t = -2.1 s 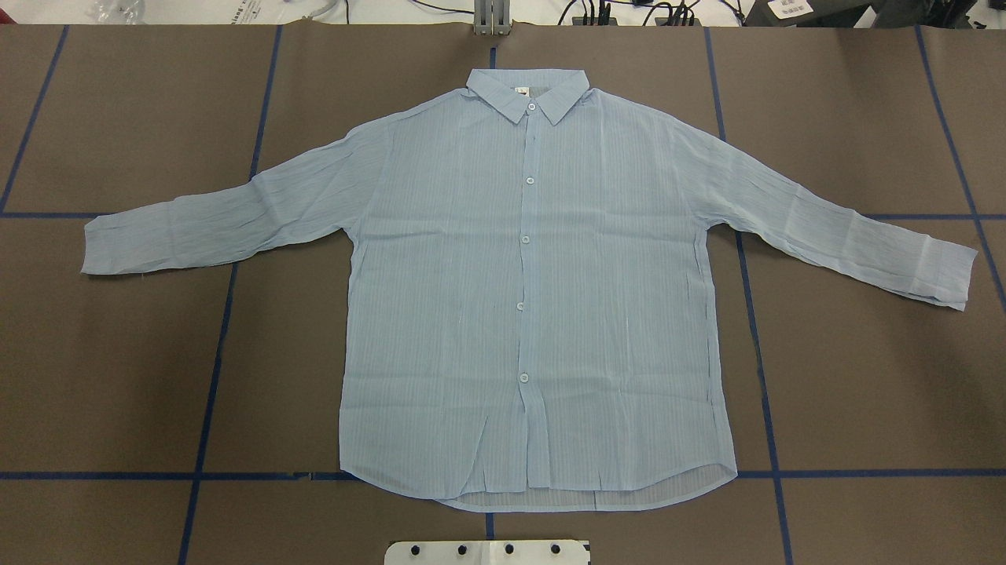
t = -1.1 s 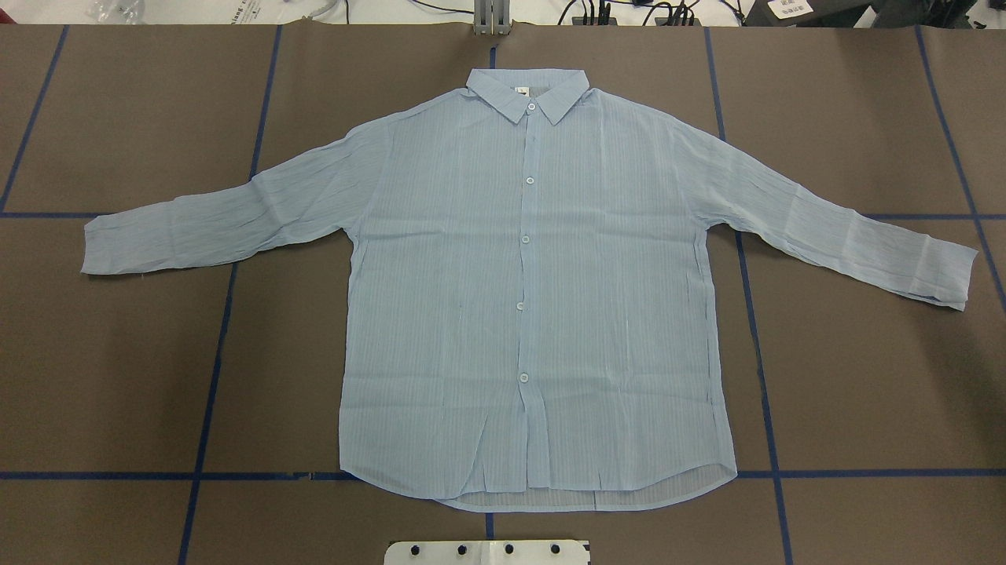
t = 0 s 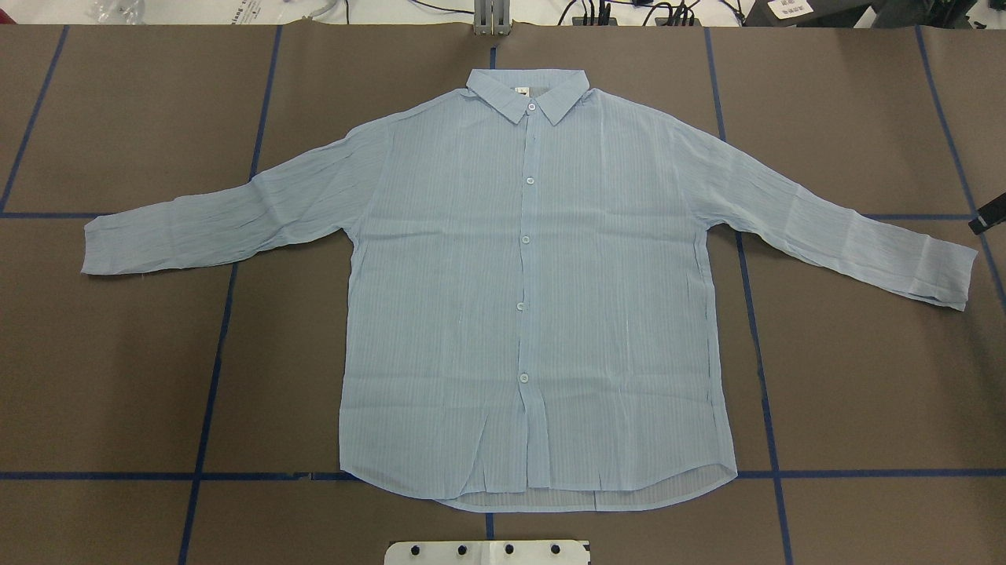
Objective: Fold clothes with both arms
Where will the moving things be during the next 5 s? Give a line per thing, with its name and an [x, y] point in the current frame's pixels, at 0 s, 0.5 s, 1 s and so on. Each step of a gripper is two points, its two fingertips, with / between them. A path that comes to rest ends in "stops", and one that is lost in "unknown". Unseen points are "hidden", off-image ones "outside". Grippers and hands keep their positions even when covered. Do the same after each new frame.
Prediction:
light blue button-up shirt: [531, 284] [531, 284] [531, 284] [531, 284] [531, 284] [526, 285] [518, 285] [509, 286] [500, 287] stops
robot's right gripper: [973, 228]/outside [972, 239]/outside [962, 249]/[996, 236] [958, 257]/[986, 247] [971, 256]/[972, 256] [942, 233]/[942, 233] [799, 203]/[799, 203] [617, 159]/[617, 159] [497, 140]/[497, 140] [446, 150]/[447, 150] [435, 154]/[436, 155]

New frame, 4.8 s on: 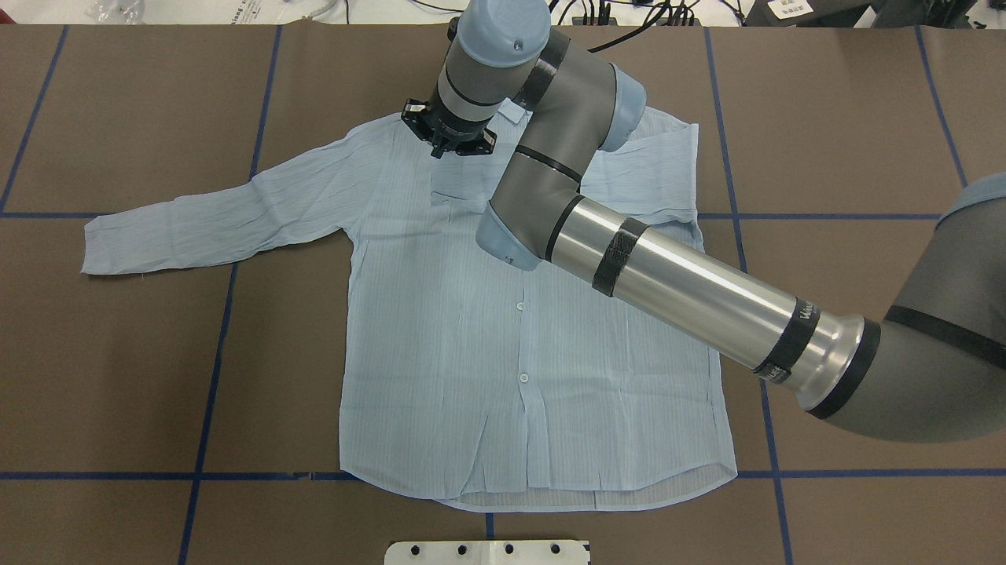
robot's left gripper: outside outside outside outside/[26, 173] [53, 221]/[88, 218] [71, 236]/[103, 233] [75, 228]/[106, 227] [71, 223]/[103, 222] [75, 223]/[107, 223] [81, 225]/[109, 225] [87, 226]/[105, 226]
robot's right gripper: [436, 153]/[436, 153] [428, 154]/[442, 160] [397, 135]/[452, 163] [487, 158]/[541, 182] [542, 165]/[596, 183] [556, 170]/[609, 186] [558, 174]/[612, 189] [557, 179]/[611, 194] [555, 188]/[609, 202] stops

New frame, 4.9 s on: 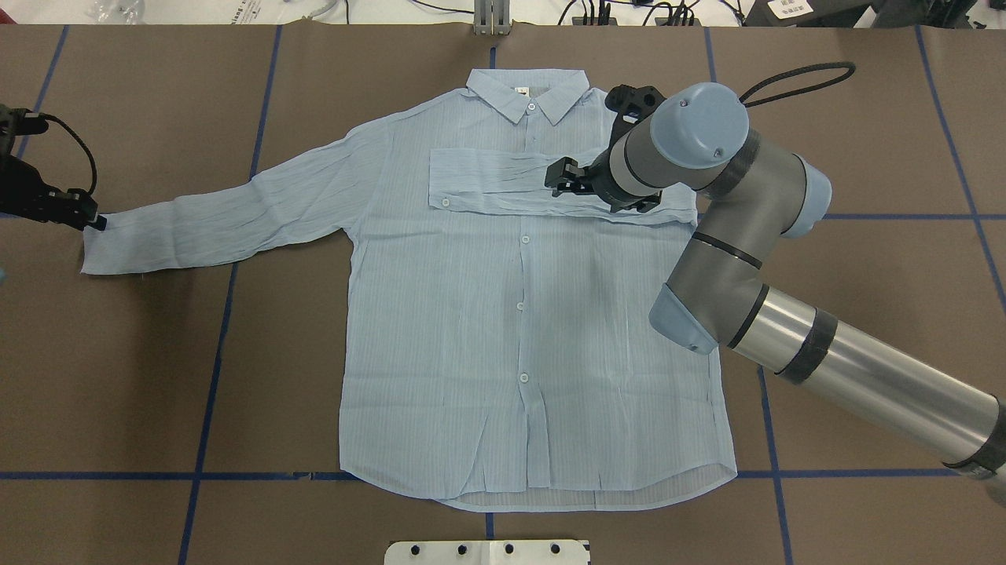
light blue button-up shirt: [495, 289] [495, 289] [505, 290] [526, 295] [532, 298] stops
robot's left gripper: [86, 226]/[106, 226] [110, 213]/[110, 213] [235, 171]/[236, 171] [443, 161]/[444, 161] [548, 145]/[549, 144] [580, 158]/[580, 158] [595, 162]/[596, 161] [598, 167]/[629, 142] [561, 204]/[606, 168] [477, 221]/[518, 188] [464, 218]/[505, 185]
robot's right gripper: [556, 192]/[609, 206] [560, 186]/[613, 201] [630, 182]/[680, 196] [686, 191]/[735, 203] [701, 197]/[748, 209] [709, 193]/[757, 205] [732, 189]/[780, 202] [731, 187]/[778, 201] [685, 212]/[731, 233] [663, 330]/[715, 359] [693, 426]/[746, 457]

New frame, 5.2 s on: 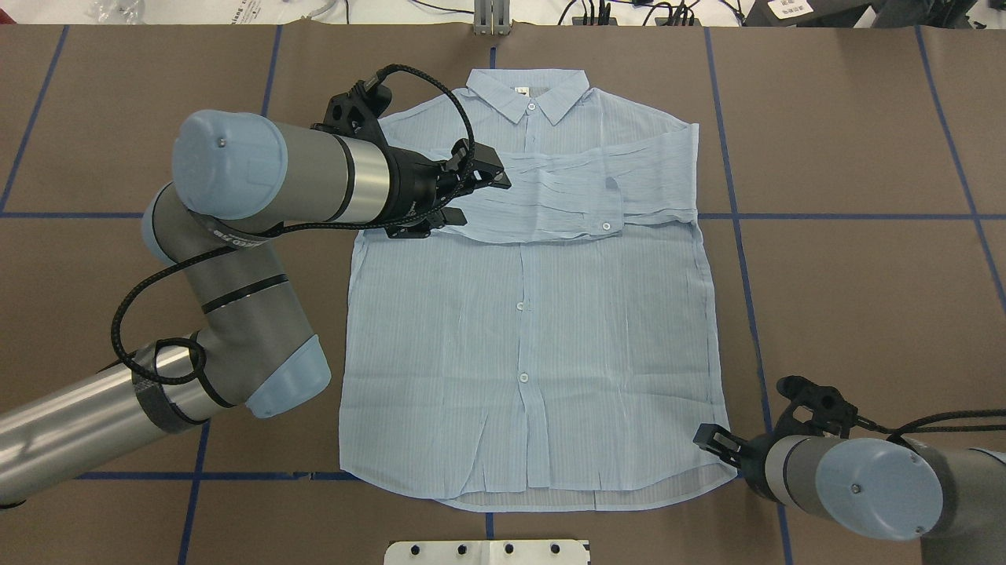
robot's left gripper: [465, 215]/[506, 182] [467, 218]/[507, 184] [466, 218]/[507, 184] [464, 219]/[505, 185] [418, 308]/[463, 278] [347, 433]/[393, 409] [332, 447]/[373, 427] [332, 463]/[371, 445] [337, 472]/[365, 458] [352, 462]/[353, 462] [339, 487]/[339, 487]
robot's right gripper: [704, 441]/[755, 470] [709, 448]/[751, 472] [712, 454]/[746, 473] [723, 465]/[729, 468] [722, 469]/[722, 469] [723, 462]/[723, 462] [723, 459]/[724, 459] [724, 459]/[724, 459] [725, 459]/[725, 459] [726, 459]/[726, 459] [736, 462]/[737, 462]

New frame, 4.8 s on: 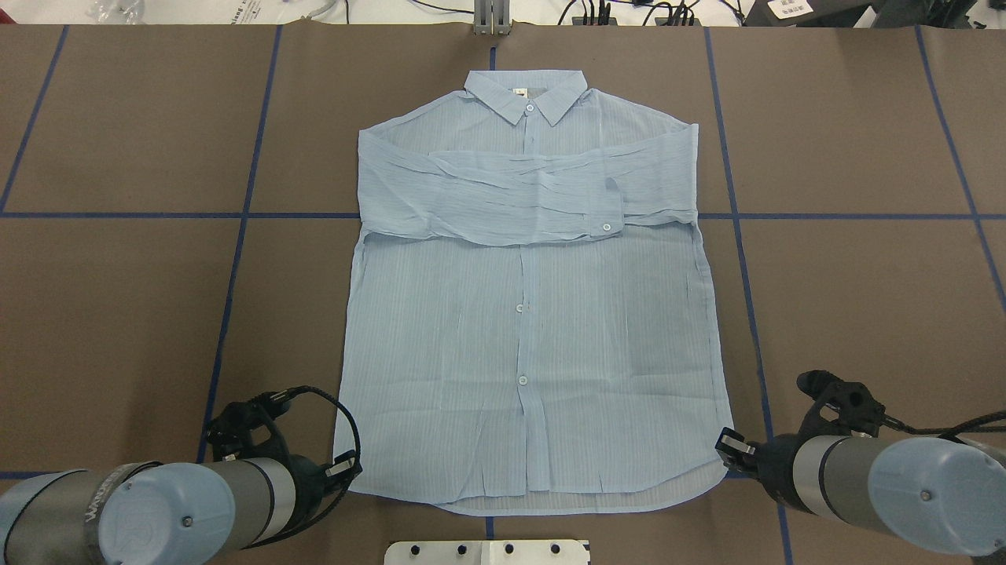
light blue button-up shirt: [533, 303] [530, 299] [527, 296] [524, 286] [522, 254] [520, 224] [519, 215] [522, 207] stops
robot's left gripper: [343, 476]/[343, 476] [330, 505]/[330, 504] [334, 480]/[334, 480] [315, 351]/[315, 351] [326, 266]/[326, 266] [322, 198]/[323, 198] [339, 168]/[339, 168] [345, 143]/[346, 142] [348, 135]/[348, 134] stops
robot's right gripper: [729, 459]/[729, 459] [740, 469]/[740, 469] [739, 436]/[739, 437] [750, 348]/[750, 348] [759, 290]/[759, 290] [732, 223]/[732, 224] [708, 155]/[708, 155] [696, 112]/[696, 113] [687, 108]/[687, 109] [682, 114]/[682, 114] [668, 109]/[688, 123]

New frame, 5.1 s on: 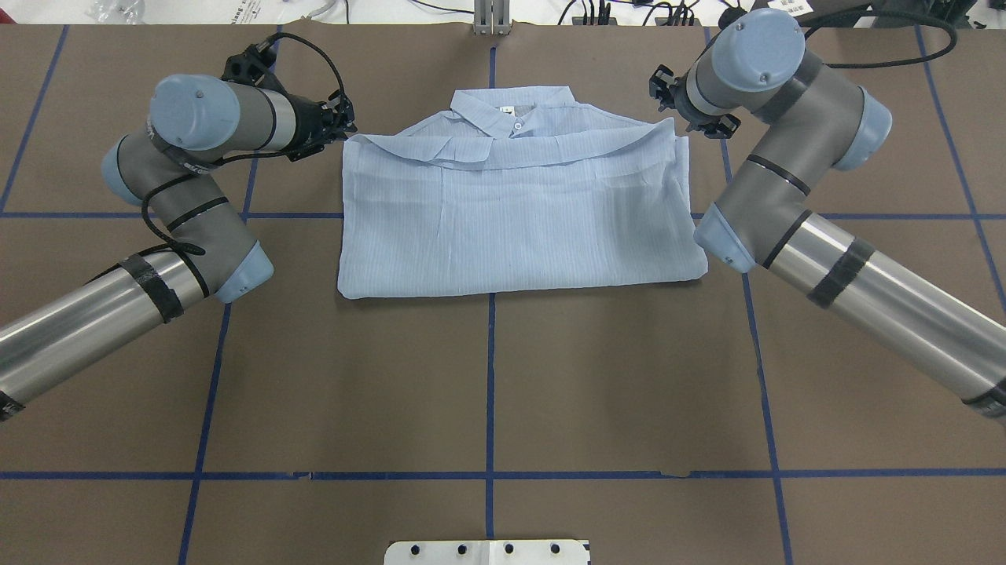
light blue button-up shirt: [520, 202] [520, 202] [520, 202] [520, 202] [520, 202] [530, 214] [558, 248] [588, 298] [605, 345] [608, 359] [608, 359]
robot's left gripper: [346, 134]/[352, 128] [340, 134]/[352, 123] [339, 135]/[350, 124] [339, 135]/[350, 124] [339, 134]/[350, 124] [333, 137]/[344, 127] [335, 136]/[346, 126] [344, 138]/[355, 127] [368, 208]/[385, 186] [358, 299]/[392, 260] [375, 320]/[407, 287]
robot's right gripper: [665, 112]/[688, 129] [681, 197]/[711, 217] [689, 224]/[718, 242] [687, 238]/[716, 255] [691, 251]/[704, 259] [694, 253]/[695, 253] [726, 336]/[727, 336] [726, 465]/[727, 465] outside [689, 514]/[733, 544] [677, 427]/[732, 473]

